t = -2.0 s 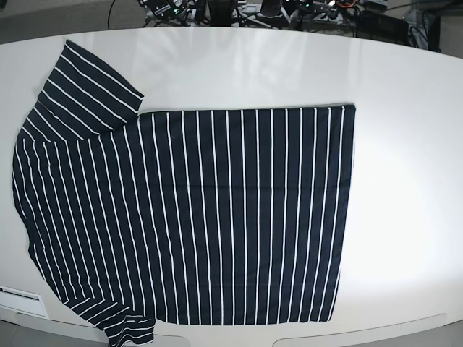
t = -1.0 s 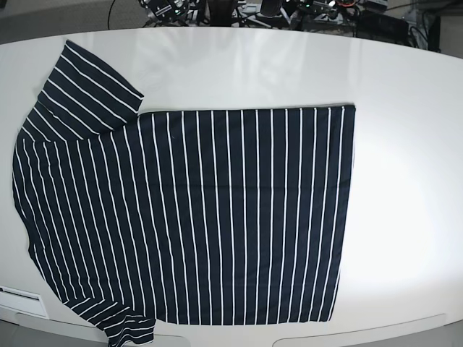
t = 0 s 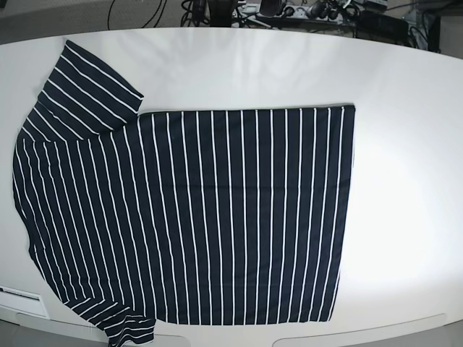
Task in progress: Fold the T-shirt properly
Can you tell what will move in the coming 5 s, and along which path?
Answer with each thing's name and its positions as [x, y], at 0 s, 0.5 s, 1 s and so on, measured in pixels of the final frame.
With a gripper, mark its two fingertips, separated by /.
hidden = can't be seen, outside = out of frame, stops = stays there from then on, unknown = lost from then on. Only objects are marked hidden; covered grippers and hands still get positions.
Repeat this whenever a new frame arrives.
robot's left gripper: outside [364, 13]/[364, 12] [365, 69]/[365, 69] [350, 101]/[344, 73] [360, 93]/[363, 69] [339, 112]/[342, 88] [321, 121]/[322, 119] [322, 122]/[322, 119] [322, 122]/[322, 120] stops
robot's right gripper: outside outside [57, 32]/[56, 32] [76, 73]/[74, 73] [84, 70]/[83, 71] [86, 68]/[85, 69] [86, 69]/[85, 70] [106, 66]/[85, 80] [119, 59]/[99, 74] [100, 82]/[82, 93] [85, 90]/[83, 91]

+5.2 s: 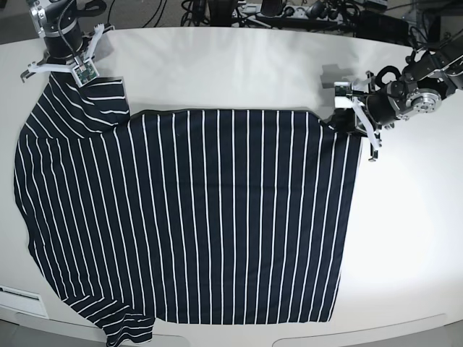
navy T-shirt with white stripes: [181, 208] [183, 182] [183, 169] [182, 176] [181, 183] [182, 187] [182, 192] [182, 192] [182, 192] [182, 192] [183, 184]
robot's left gripper: [333, 124]/[333, 122] [341, 83]/[341, 81] [351, 59]/[351, 57] [338, 95]/[338, 93] [327, 127]/[327, 125] [330, 140]/[330, 138] [337, 155]/[337, 153] [349, 194]/[338, 179] [352, 185]/[352, 185] [310, 174]/[310, 173] [304, 152]/[304, 152]
robot's right gripper: [84, 86]/[81, 88] [63, 46]/[60, 48] [63, 18]/[60, 19] [44, 69]/[41, 71] [62, 136]/[59, 139] [56, 151]/[53, 153] [53, 160]/[50, 162] [49, 184]/[27, 193] [38, 189]/[37, 190] [60, 156]/[59, 156] [70, 144]/[70, 144]

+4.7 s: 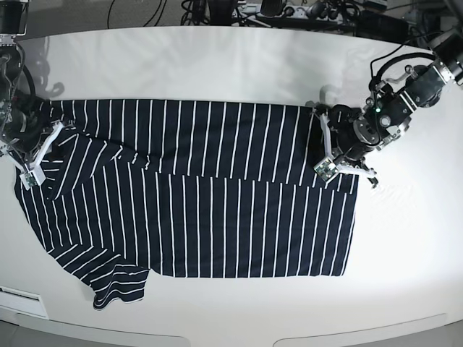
navy T-shirt with white stripes: [182, 192] [183, 179] [185, 166] [186, 153] [188, 139] stops
robot's left gripper: [308, 166]/[307, 165] [305, 142]/[304, 141] [313, 123]/[312, 122] [323, 80]/[323, 79] [326, 89]/[326, 89] [326, 97]/[326, 96] [356, 215]/[356, 215] [392, 224]/[392, 224] [406, 218]/[391, 224] [362, 222]/[347, 229] [341, 216]/[331, 220]
robot's right gripper: [63, 159]/[62, 159] [71, 137]/[70, 138] [71, 109]/[70, 109] [67, 72]/[66, 73] [63, 95]/[59, 97] [62, 126]/[57, 129] [62, 141]/[57, 144] [60, 143]/[55, 146] stops

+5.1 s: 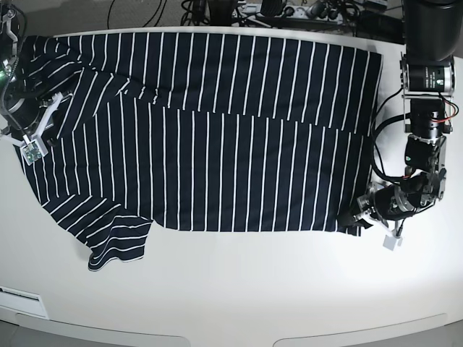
navy T-shirt with white stripes: [190, 137] [190, 137] [190, 137] [190, 137] [190, 137] [189, 137] [188, 135] [188, 132] [189, 123] [182, 110] [181, 106]
robot's left gripper: [338, 216]/[334, 217] [336, 214]/[335, 215] [336, 214]/[335, 214] [336, 214]/[335, 214] [335, 214]/[335, 214] [330, 214]/[330, 214] [350, 222]/[349, 221] [347, 230]/[346, 230] [376, 209]/[376, 209] [354, 151]/[354, 150] [358, 145]/[358, 145]
robot's right gripper: [61, 147]/[55, 150] [41, 206]/[31, 209] [26, 225]/[13, 218] [54, 219]/[44, 210] [63, 212]/[61, 211] [59, 234]/[57, 233] [46, 206]/[44, 207] [37, 207]/[35, 208] [39, 192]/[36, 193] [39, 176]/[37, 176] [34, 171]/[31, 172]

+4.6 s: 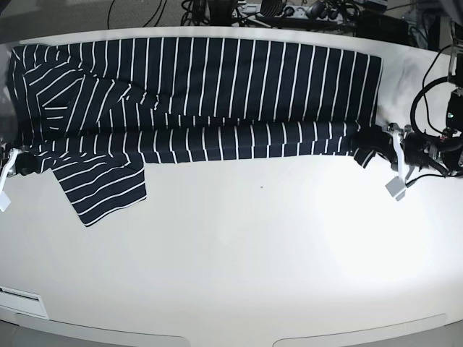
navy T-shirt with white stripes: [181, 108] [181, 106] [180, 103] [178, 99] [178, 98] [178, 98] [178, 99] [178, 99] [179, 98] [181, 96] [184, 93]
robot's left gripper: [352, 142]/[352, 141] [361, 146]/[360, 145] [373, 146]/[372, 146] [363, 117]/[363, 116] [370, 123]/[361, 107] [369, 126]/[360, 111] [373, 128]/[363, 113] [372, 130]/[362, 115] [370, 134]/[360, 120] stops
robot's right gripper: [39, 172]/[37, 172] [33, 171]/[31, 172] [27, 174]/[25, 175] [26, 170]/[24, 171] [29, 160]/[15, 166] [50, 198]/[36, 202] [72, 194]/[54, 195] [95, 189]/[80, 192] [99, 195]/[98, 196] [99, 168]/[98, 169] [95, 117]/[94, 119]

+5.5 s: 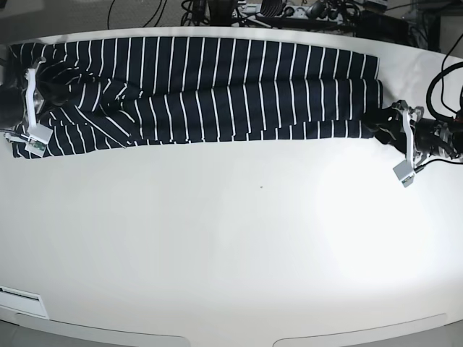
navy T-shirt with white stripes: [185, 92] [185, 92] [185, 92] [185, 92] [186, 96] [172, 111] [138, 125] [139, 124] [139, 123] [146, 123] [163, 121]
robot's left gripper: [370, 135]/[360, 120] [370, 135]/[360, 120] [370, 135]/[360, 120] [370, 135]/[360, 120] [378, 154]/[367, 141] [397, 190]/[384, 180] [377, 177]/[363, 169] [362, 139]/[350, 133] [318, 130]/[308, 128] [289, 136]/[282, 134] [327, 152]/[325, 151]
robot's right gripper: [72, 95]/[71, 97] [62, 81]/[61, 82] [49, 85]/[48, 87] [68, 112]/[55, 129] [87, 118]/[87, 119] [72, 142]/[71, 142] [52, 144]/[41, 142] [50, 157]/[31, 155] [50, 156]/[31, 154] [51, 155]/[33, 154] [68, 180]/[48, 182]

